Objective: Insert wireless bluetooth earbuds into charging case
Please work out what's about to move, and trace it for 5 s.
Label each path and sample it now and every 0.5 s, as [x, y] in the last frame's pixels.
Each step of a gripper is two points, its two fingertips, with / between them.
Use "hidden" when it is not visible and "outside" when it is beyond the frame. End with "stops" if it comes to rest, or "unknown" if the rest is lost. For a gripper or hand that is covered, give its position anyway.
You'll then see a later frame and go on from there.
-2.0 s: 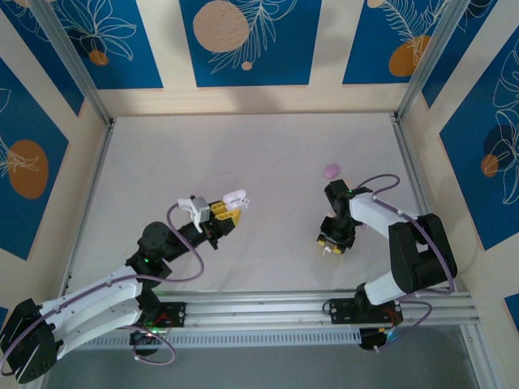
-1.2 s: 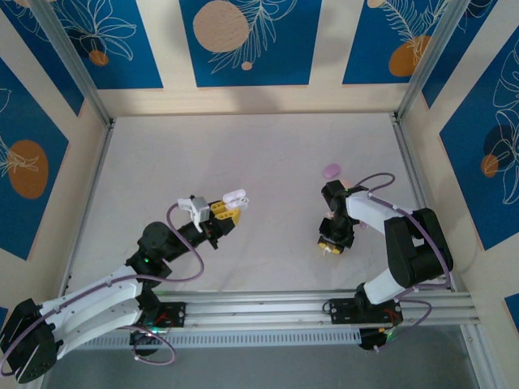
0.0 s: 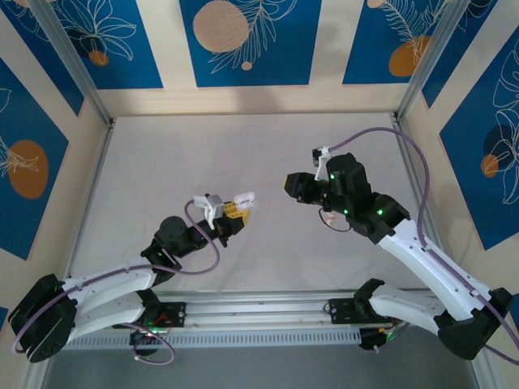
robot's right gripper: [292, 175]/[298, 176] [263, 178]/[270, 178] [245, 183]/[252, 182] [245, 186]/[252, 183] [245, 188]/[252, 185] [244, 189]/[254, 185] [245, 183]/[257, 178] [274, 173]/[286, 175] [254, 191]/[266, 193] [260, 195]/[271, 195] [282, 188]/[295, 189]

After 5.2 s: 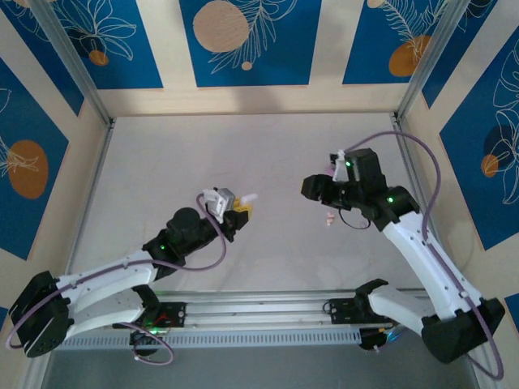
white charging case: [249, 199] [245, 203] [246, 203] [242, 201] [236, 199] stops
robot's left gripper: [245, 202]/[248, 205] [244, 204]/[247, 205] [245, 203]/[248, 202] [241, 201]/[244, 200] [229, 202]/[239, 200] [210, 188]/[225, 186] [189, 187]/[210, 186] [197, 189]/[220, 188] [203, 189]/[224, 189] stops
robot's right gripper: [308, 184]/[322, 189] [325, 186]/[337, 196] [319, 190]/[331, 200] [317, 187]/[328, 197] [316, 184]/[328, 194] [332, 176]/[346, 186] [348, 172]/[367, 186] [343, 173]/[363, 182] [340, 180]/[357, 187] [334, 184]/[351, 188] [336, 186]/[351, 189]

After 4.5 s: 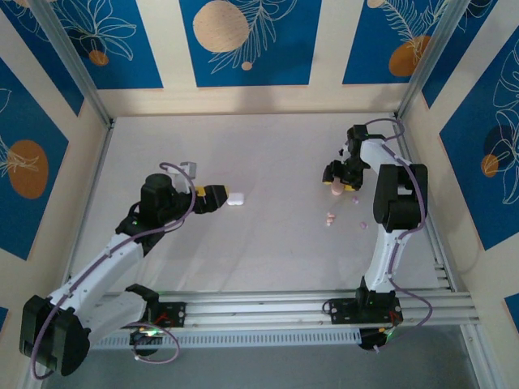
pink charging case: [337, 187] [337, 188] [331, 191] [316, 200] [300, 209] [292, 214] [294, 215] [297, 216] [295, 211] [283, 193] [268, 202]
robot's left gripper: [204, 189]/[225, 189] [203, 190]/[224, 189] [203, 190]/[223, 189] [200, 190]/[221, 189] [202, 191]/[222, 188] [202, 190]/[223, 188] [202, 190]/[223, 188] [203, 190]/[223, 188] [195, 191]/[218, 187] [191, 190]/[212, 186] [237, 189]/[255, 195]
robot's right gripper: [334, 184]/[351, 188] [336, 186]/[351, 189] [335, 187]/[346, 189] [299, 207]/[311, 208] [288, 216]/[306, 216] [290, 211]/[310, 214] [292, 210]/[309, 213] [296, 212]/[309, 215] [298, 213]/[309, 213] [280, 192]/[290, 188] [271, 204]/[277, 193]

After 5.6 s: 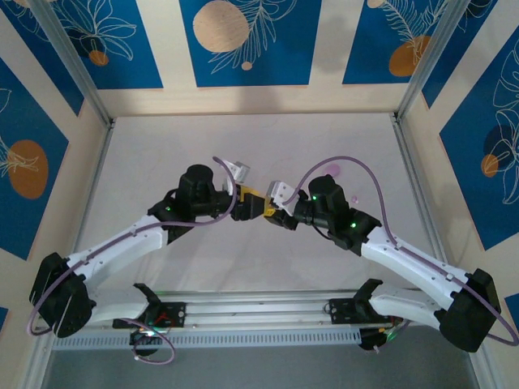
robot's left gripper: [259, 196]/[269, 202] [261, 196]/[263, 198] [259, 191]/[261, 191] [261, 188]/[263, 188] [262, 189]/[263, 188] [260, 190]/[264, 189] [253, 194]/[260, 208] [255, 199]/[260, 214] stops
robot's right gripper: [267, 203]/[273, 192] [267, 201]/[278, 184] [272, 198]/[282, 181] [273, 193]/[282, 177] [270, 192]/[276, 177] [270, 192]/[274, 181] [267, 201]/[268, 192] [266, 205]/[267, 195] [266, 205]/[267, 195] [266, 206]/[267, 196] [267, 196]/[270, 185]

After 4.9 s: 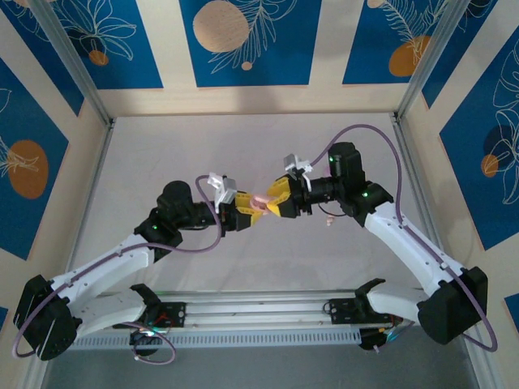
pink charging case: [261, 203] [262, 203] [263, 203] [262, 202] [261, 202] [259, 202] [260, 200] [260, 198] [259, 196] [258, 194] [255, 192]
robot's right gripper: [268, 199]/[270, 188] [266, 192]/[269, 184] [267, 190]/[267, 188] [264, 193]/[264, 191] [265, 190]/[266, 188] [265, 188]/[265, 186] [265, 188]/[266, 186] [265, 186]/[266, 184] [264, 190]/[268, 180] [309, 155]/[323, 152] [337, 207]/[345, 212]

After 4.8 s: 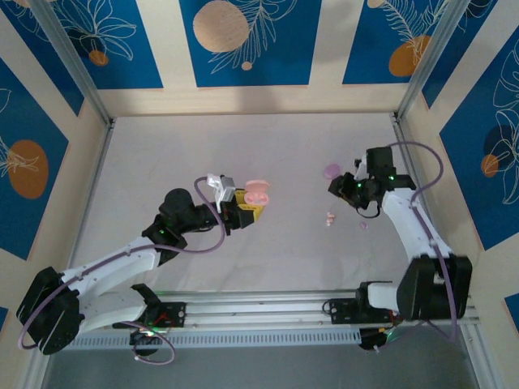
pink charging case: [257, 193] [253, 191] [253, 192] [254, 193] [253, 192] [251, 191] [251, 192] [251, 192] [251, 192] [250, 192] [245, 190]
pink earbud: [329, 222] [329, 222] [328, 222] [325, 222] [315, 222] [306, 225] [306, 224] [305, 224] [305, 224] [300, 220] [287, 206]
robot's left gripper: [258, 197]/[262, 205] [255, 195]/[259, 203] [255, 196]/[259, 204] [255, 197]/[259, 205] [254, 196]/[258, 204] [253, 196]/[257, 203] [253, 196]/[257, 204] [253, 196]/[257, 204] [253, 196]/[257, 204] [253, 196]/[257, 204] [241, 194]/[247, 202]
robot's right gripper: [337, 190]/[346, 196] [337, 212]/[345, 218] [333, 218]/[341, 222] [329, 218]/[334, 220] [316, 218]/[321, 219] [308, 221]/[317, 222] [309, 220]/[316, 221] [306, 219]/[313, 220] [307, 219]/[313, 220] [308, 219]/[312, 219] [277, 186]/[278, 189]

